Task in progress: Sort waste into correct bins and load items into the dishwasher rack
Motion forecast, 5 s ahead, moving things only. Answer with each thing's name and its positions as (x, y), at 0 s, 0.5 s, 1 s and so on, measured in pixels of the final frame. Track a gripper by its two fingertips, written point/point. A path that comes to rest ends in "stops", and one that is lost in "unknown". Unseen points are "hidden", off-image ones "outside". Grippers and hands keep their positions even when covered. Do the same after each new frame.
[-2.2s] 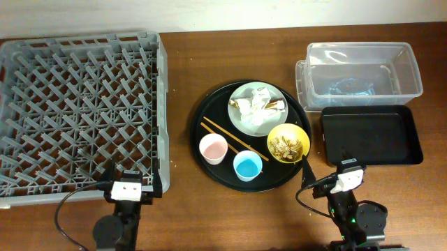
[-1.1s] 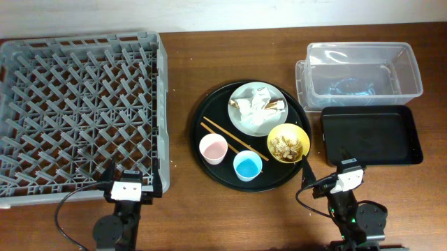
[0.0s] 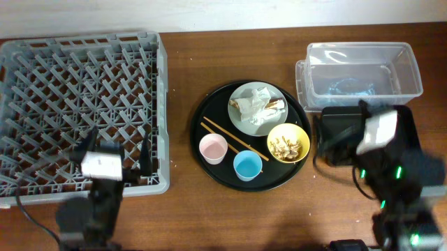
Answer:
yellow bowl: (288, 143) (288, 143) (288, 143) (288, 143) (288, 143) (288, 143) (288, 143) (288, 143) (290, 144) (317, 128) (357, 108)
crumpled white napkin: (254, 102) (254, 102) (254, 102) (254, 102) hidden hidden (328, 70) hidden (328, 70) stops
crumpled white napkin: (264, 114) (264, 114) (264, 114) (264, 114) (264, 114) (362, 68) (354, 84) stops
gold foil wrapper: (257, 105) (257, 105) (257, 105) (257, 105) hidden (354, 54) (351, 68) hidden (351, 68) stops
food scraps: (286, 148) (286, 148) (286, 148) (286, 148) (286, 148) (286, 148) (286, 148) (286, 148) (287, 149) (316, 137) (359, 128)
robot's left gripper: (99, 129)/(145, 134) (118, 101)/(155, 106) (85, 116)/(125, 103) (86, 118)/(126, 106) (86, 118)/(126, 106) (86, 119)/(126, 106) (86, 119)/(126, 106) (87, 121)/(126, 108) stops
robot's right gripper: (315, 115)/(357, 101) (232, 73)/(260, 62) (234, 87)/(263, 102) (238, 101)/(264, 115) (253, 114)/(253, 114) (357, 55)/(358, 56) (329, 41)/(359, 58) (259, 129)/(278, 127) (267, 149)/(273, 149) (277, 128)/(277, 128) (350, 106)/(351, 106)

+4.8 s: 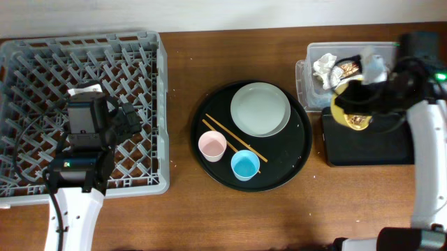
blue cup: (245, 165) (245, 165) (245, 165) (245, 165) (245, 165) (245, 165) (245, 165) (245, 165) (246, 165) (249, 101) (213, 91)
yellow bowl: (355, 103) (360, 116) (360, 116) (335, 127) (309, 139) (284, 151) stops
food scraps: (357, 118) (363, 143) stops
robot's left gripper: (87, 123)/(127, 111) (87, 123)/(127, 111) (87, 123)/(127, 111) (88, 126)/(127, 113) (88, 126)/(127, 113) (88, 126)/(127, 113) (88, 126)/(127, 113) (94, 128)/(133, 116) (101, 126)/(139, 115) (159, 85)/(180, 85) (197, 103)/(193, 94)
robot's right gripper: (336, 103)/(336, 103) (357, 112)/(357, 112) (368, 110)/(368, 110) (374, 111)/(374, 111) (273, 133)/(273, 133) (263, 155)/(275, 154) (256, 154)/(272, 153) (251, 165)/(263, 165) (259, 165)/(260, 165) (265, 100)/(265, 100) (226, 88)/(226, 88)

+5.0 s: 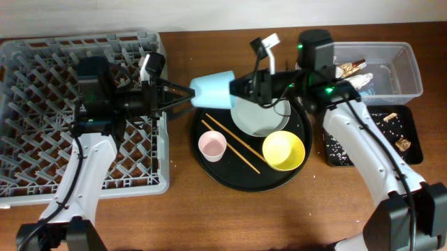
blue cup: (213, 91) (175, 80) (137, 69) (110, 69) (130, 113) (140, 149) (141, 152) stops
pink cup: (212, 146) (212, 146) (212, 146) (212, 146) (212, 146) (212, 146) (212, 146) (212, 146) (220, 123) (219, 83) (202, 69)
robot's left gripper: (197, 103)/(193, 94) (203, 105)/(200, 99) (173, 79)/(172, 86) (105, 72)/(108, 61) (114, 129)/(138, 120) (128, 145)/(150, 139) (123, 147)/(156, 139) (120, 102)/(154, 93) (122, 101)/(156, 92) (181, 70)/(183, 61) (212, 77)/(210, 75)
robot's right gripper: (226, 88)/(226, 88) (203, 99)/(203, 99) (248, 75)/(258, 82) (256, 85)/(270, 94) (259, 91)/(277, 102) (260, 92)/(278, 104) (249, 106)/(267, 112) (224, 145)/(235, 144) (224, 146)/(225, 145) (230, 80)/(230, 80) (212, 66)/(212, 66)

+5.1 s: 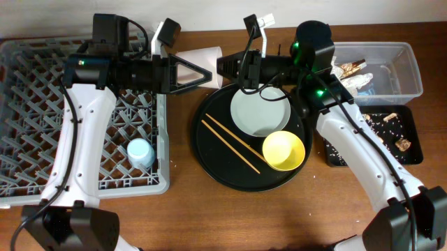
pink cup: (200, 68) (195, 70) (190, 75) (189, 76) (189, 76) (226, 85) (267, 97) (266, 97) (258, 96) (256, 96) (254, 97)
robot's left gripper: (212, 78)/(211, 75) (209, 75)/(208, 73) (200, 68)/(197, 67) (205, 70)/(201, 69) (205, 70)/(202, 69) (193, 66)/(196, 65) (159, 74)/(175, 71) (158, 74)/(191, 78) (149, 71)/(185, 75) (150, 71)/(186, 74) (153, 73)/(188, 75)
robot's right gripper: (210, 66)/(211, 66) (206, 70)/(206, 69) (202, 74)/(202, 74) (199, 75)/(199, 75) (200, 74)/(200, 74) (217, 67)/(219, 66) (253, 64)/(260, 70) (259, 76)/(274, 82) (269, 85)/(295, 86) (250, 66)/(274, 60) (246, 86)/(266, 78)

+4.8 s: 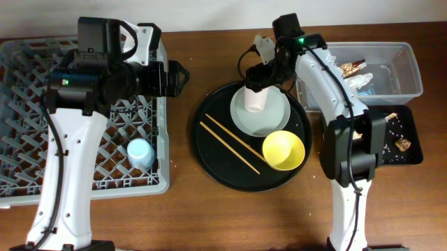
pink cup: (256, 96) (252, 100) (252, 96) (239, 78) (222, 62) (207, 62) (200, 58) (202, 58) (187, 66) (154, 84) (141, 107)
robot's left gripper: (153, 73)/(188, 75) (153, 73)/(188, 75) (153, 73)/(188, 75) (157, 73)/(191, 76) (201, 68)/(211, 69) (193, 61)/(195, 62) (194, 61)/(195, 63) (196, 62)/(197, 63) (196, 62)/(199, 63) (132, 98)/(155, 94) (123, 115)/(146, 112)
robot's right gripper: (247, 85)/(267, 77) (250, 99)/(265, 93) (246, 95)/(252, 95) (250, 88)/(250, 88) (223, 68)/(223, 68) (208, 71)/(208, 70) (201, 67)/(201, 67) (201, 69)/(201, 64) (233, 51)/(233, 44) (264, 70)/(280, 67) (265, 74)/(282, 72)

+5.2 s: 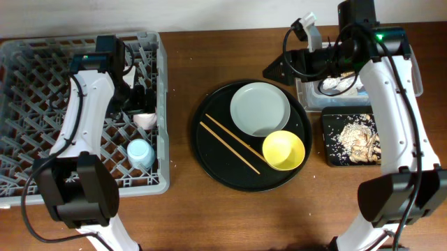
yellow bowl: (284, 151) (284, 151) (284, 151) (284, 151) (283, 151) (266, 138) (186, 68) (117, 48) (109, 52) (119, 51) (129, 48)
robot's left gripper: (118, 116)/(152, 112) (151, 97)/(187, 100) (218, 106)/(248, 115) (251, 122)/(275, 132) (262, 138)/(276, 145) (264, 150)/(264, 150) (141, 58)/(141, 58) (96, 50)/(96, 50) (104, 62)/(104, 62) (123, 60)/(123, 60) (123, 52)/(123, 52)
robot's right gripper: (264, 74)/(283, 72) (282, 98)/(305, 100) (325, 103)/(358, 110) (325, 102)/(358, 110) (325, 101)/(358, 109) stops

